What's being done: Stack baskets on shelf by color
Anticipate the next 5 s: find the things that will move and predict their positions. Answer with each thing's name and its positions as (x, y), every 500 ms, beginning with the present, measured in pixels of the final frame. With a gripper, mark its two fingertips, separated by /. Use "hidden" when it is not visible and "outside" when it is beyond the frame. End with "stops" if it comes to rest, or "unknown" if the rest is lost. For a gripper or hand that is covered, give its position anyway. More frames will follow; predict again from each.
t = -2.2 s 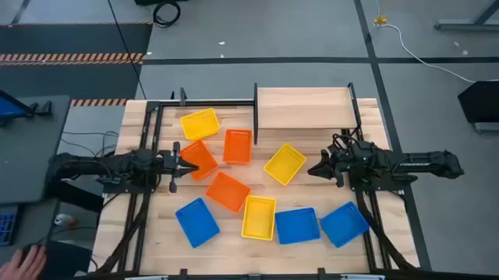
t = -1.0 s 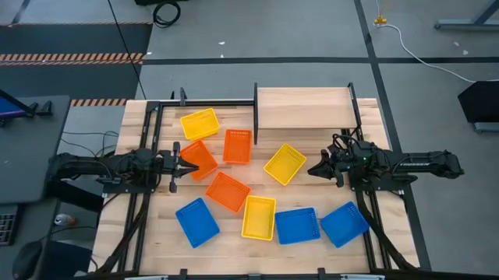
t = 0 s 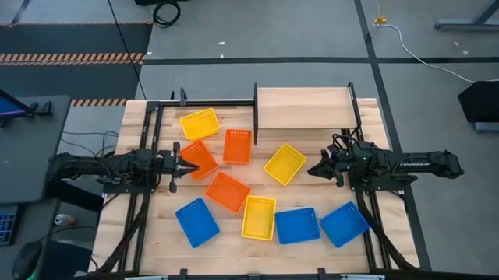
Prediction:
yellow plastic basket: (285, 164) (285, 164) (285, 164) (285, 164) (285, 164) (285, 164) (285, 164) (286, 165) (299, 157) (316, 118) (329, 105)
robot's left gripper: (200, 168)/(200, 170) (200, 168)/(200, 170) (200, 168)/(200, 170) (198, 164)/(198, 166) (195, 153)/(195, 154) (233, 146)/(233, 147) (222, 155)/(223, 157) (217, 152)/(221, 164) (222, 150)/(226, 162) (238, 143)/(240, 154) (230, 146)/(233, 156)
robot's right gripper: (308, 172)/(308, 171) (308, 162)/(307, 161) (315, 156)/(314, 153) (295, 121)/(296, 119) (286, 112)/(286, 110) (286, 170)/(288, 166) (274, 181)/(280, 171) (276, 181)/(281, 175) (296, 179)/(296, 178) (323, 130)/(323, 130) (332, 115)/(332, 114)

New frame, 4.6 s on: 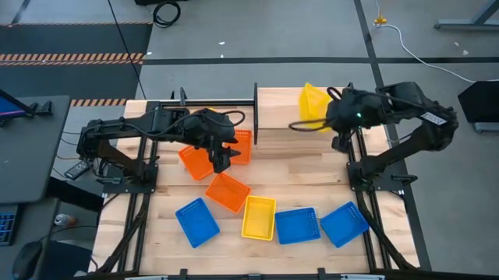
yellow plastic basket: (319, 107) (332, 105) (341, 103) stops
blue plastic basket: (345, 224) (345, 224) (345, 224) (345, 224) (345, 224) (345, 224) (345, 224) (345, 224) (345, 224) (345, 225) (338, 209)
robot's left gripper: (238, 143)/(241, 154) (228, 146)/(231, 157) (227, 142)/(230, 152) (228, 142)/(230, 152) (222, 143)/(225, 153) (216, 150)/(218, 159) (216, 149)/(218, 158) (218, 161)/(218, 170) (217, 166)/(218, 175) (210, 175)/(213, 183) (205, 189)/(209, 196)
robot's right gripper: (324, 123)/(324, 123) (336, 116)/(336, 115) (345, 117)/(345, 116) (347, 116)/(347, 113) (346, 118)/(349, 109) (327, 147)/(330, 139) (322, 199)/(330, 193) (327, 233)/(336, 228) (328, 243)/(337, 238) (323, 238)/(329, 233) (327, 227)/(327, 227)

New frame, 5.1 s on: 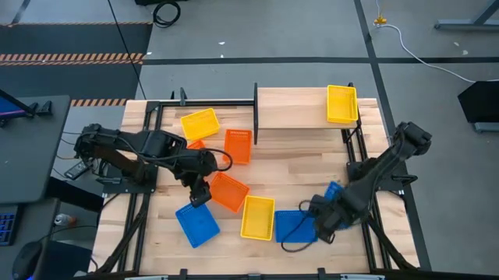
blue plastic basket: (337, 205) (314, 149) (313, 133) (311, 116) (310, 105) (308, 102) stops
robot's left gripper: (207, 187)/(210, 195) (228, 171)/(230, 177) (238, 160)/(240, 166) (241, 154)/(244, 158) (242, 153)/(245, 158) (242, 153)/(245, 158) (242, 153)/(245, 158) (222, 146)/(225, 154) (232, 149)/(233, 160) (236, 155)/(236, 166) (235, 160)/(235, 168)
robot's right gripper: (327, 221)/(327, 221) (311, 171)/(311, 171) (303, 120)/(303, 120) (306, 118)/(306, 118) (308, 124)/(308, 124) (305, 120)/(305, 120) (305, 122)/(305, 118) (306, 117)/(308, 112) (312, 108)/(316, 101) (327, 112)/(331, 105) (327, 115)/(331, 107)

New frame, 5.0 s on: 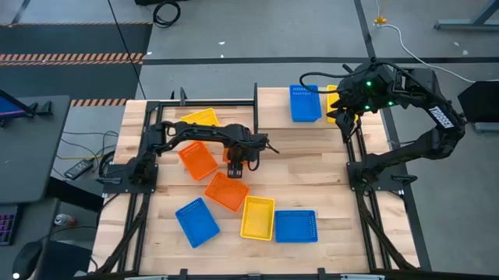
orange plastic basket: (238, 146) (230, 140) (252, 107) (267, 98) (270, 101) stops
robot's left gripper: (235, 160)/(235, 168) (228, 153)/(228, 153) (256, 119)/(256, 119) (271, 119)/(271, 120) (271, 121)/(271, 122) (268, 114)/(269, 119) (272, 110)/(273, 115) (246, 129)/(248, 134) (237, 169)/(238, 175) (236, 197)/(239, 203) (243, 217)/(246, 223)
robot's right gripper: (327, 115)/(331, 107) (329, 114)/(332, 106) (320, 100)/(325, 92) (325, 108)/(330, 102) (325, 110)/(330, 103) (325, 110)/(330, 104) (326, 116)/(330, 110) (306, 153)/(309, 147) (294, 175)/(294, 168) (292, 201)/(291, 194) (288, 215)/(288, 207)

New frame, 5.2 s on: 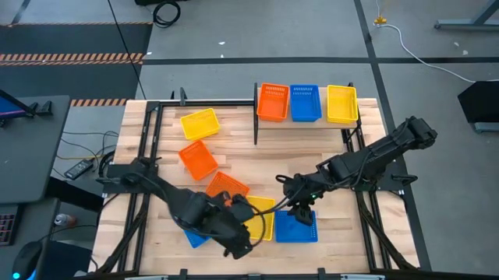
yellow plastic basket: (257, 218) (257, 218) (257, 218) (257, 218) (259, 212) (265, 184) (285, 146) (309, 106) (322, 97) (311, 123) (300, 153)
robot's left gripper: (245, 220)/(248, 226) (257, 231)/(259, 237) (256, 248)/(256, 254) (256, 237)/(257, 250) (257, 233)/(257, 243) (267, 206)/(268, 206) (297, 151)/(297, 151) (320, 116)/(320, 117) (327, 119)/(327, 119) (309, 148)/(309, 149) (284, 176)/(284, 176)
robot's right gripper: (288, 215)/(288, 207) (310, 212)/(311, 204) (326, 215)/(328, 207) (337, 224)/(339, 216) (348, 228)/(349, 219) (351, 216)/(351, 207) (346, 195)/(350, 189) (341, 197)/(348, 194) (333, 199)/(339, 197) (325, 167)/(328, 162) (336, 141)/(341, 137)

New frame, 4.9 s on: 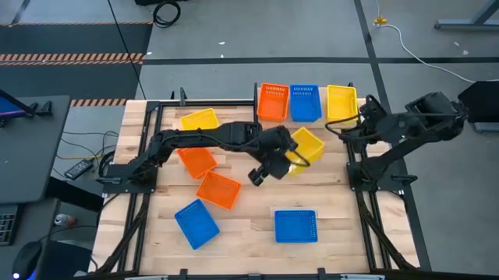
yellow plastic basket: (300, 151) (299, 159) (298, 161) (306, 148) (318, 128) (331, 109) (340, 102) (343, 99) (338, 97) (339, 98) (349, 103)
robot's left gripper: (286, 172)/(285, 172) (280, 179)/(280, 180) (281, 180)/(281, 180) (297, 170)/(294, 174) (304, 144)/(300, 154) (300, 125)/(299, 137) (294, 117)/(295, 129) (284, 107)/(287, 116) (259, 90)/(264, 97) (256, 89)/(260, 95) (255, 93)/(260, 100)
robot's right gripper: (338, 138)/(343, 134) (318, 150)/(323, 147) (311, 161)/(317, 156) (317, 154)/(317, 154) (322, 137)/(322, 137) (343, 96)/(343, 96) (353, 84)/(353, 84) (358, 80)/(358, 80) (354, 80)/(354, 79) (353, 82)/(353, 82) (360, 88)/(361, 88)

